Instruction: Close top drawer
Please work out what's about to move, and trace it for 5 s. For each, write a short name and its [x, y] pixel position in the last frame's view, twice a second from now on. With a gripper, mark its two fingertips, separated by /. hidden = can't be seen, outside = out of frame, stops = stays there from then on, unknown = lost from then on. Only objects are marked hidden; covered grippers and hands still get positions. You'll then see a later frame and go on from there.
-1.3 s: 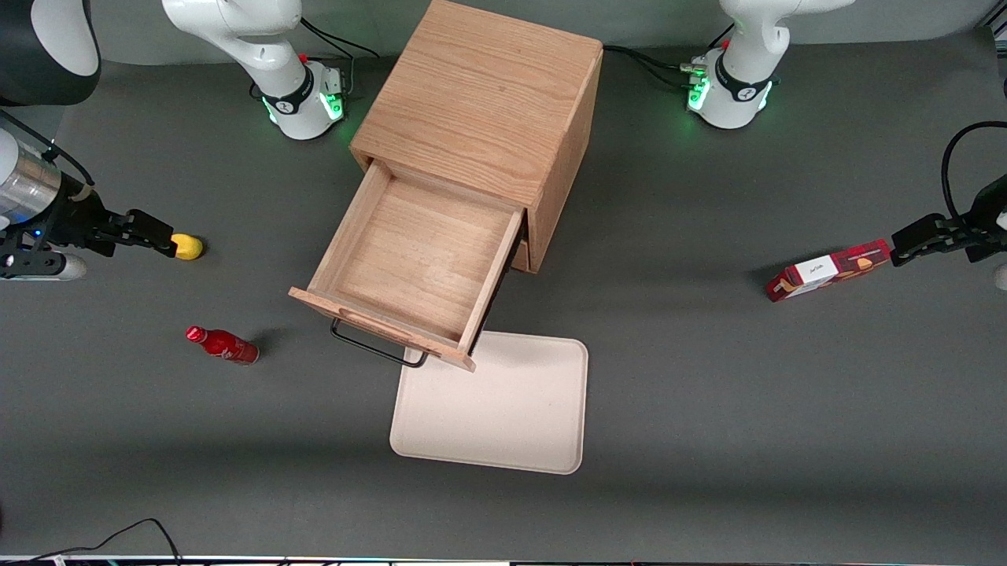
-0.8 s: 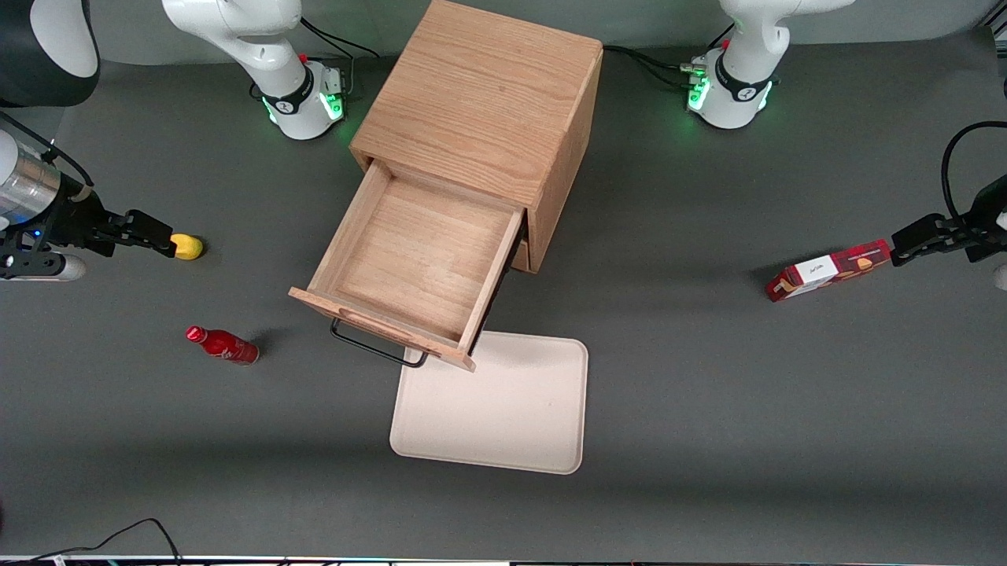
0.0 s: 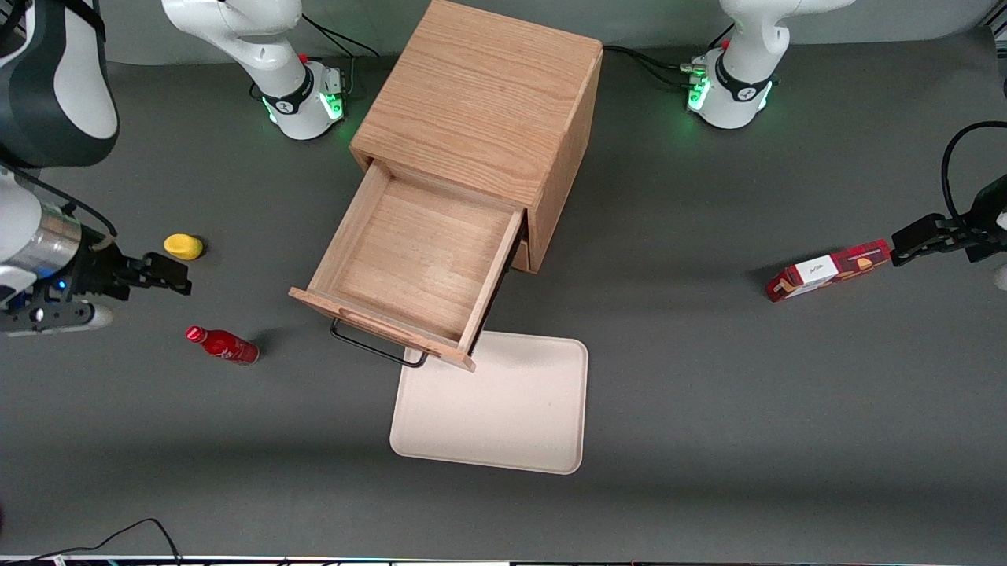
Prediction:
wooden top drawer: [417, 263] [417, 263] [417, 263] [417, 263] [417, 263] [417, 262] [418, 259] [423, 249] [430, 233] [440, 211] [451, 185]
gripper: [132, 296]/[189, 291] [188, 342]/[247, 321] [266, 383]/[308, 343] [324, 395]/[352, 350] [344, 385]/[368, 339] [352, 385]/[374, 340] [356, 384]/[378, 339] [368, 378]/[388, 333] [379, 365]/[400, 320] [391, 342]/[411, 297] [401, 317]/[422, 273]

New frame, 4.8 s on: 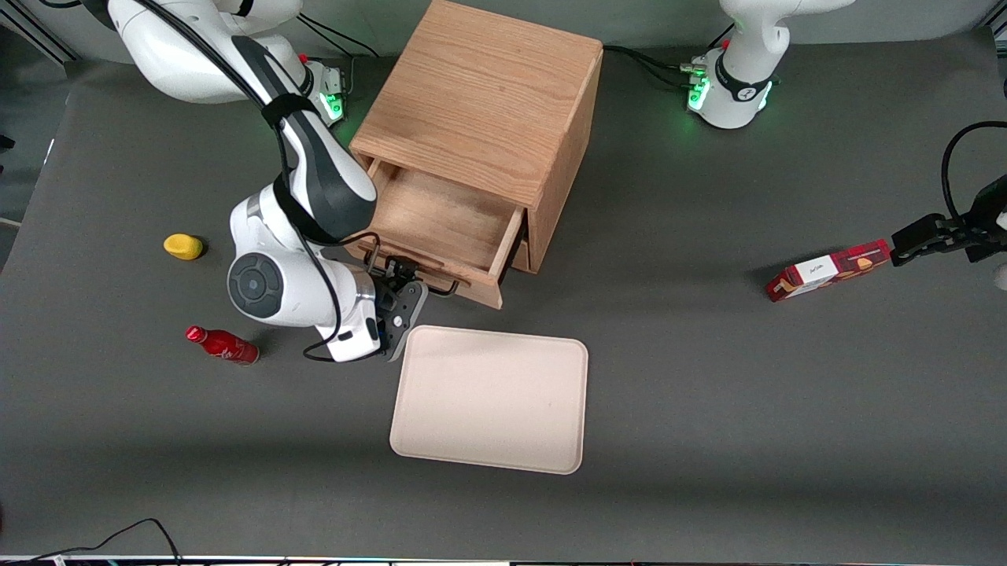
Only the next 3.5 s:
wooden top drawer: [447, 195] [459, 169] [472, 141] [475, 134] stops
gripper: [397, 326]/[418, 282] [414, 299]/[434, 255] [430, 269]/[450, 225] [435, 258]/[455, 215] [433, 256]/[454, 212] [427, 240]/[448, 194] [383, 248]/[410, 199] [227, 254]/[274, 220]

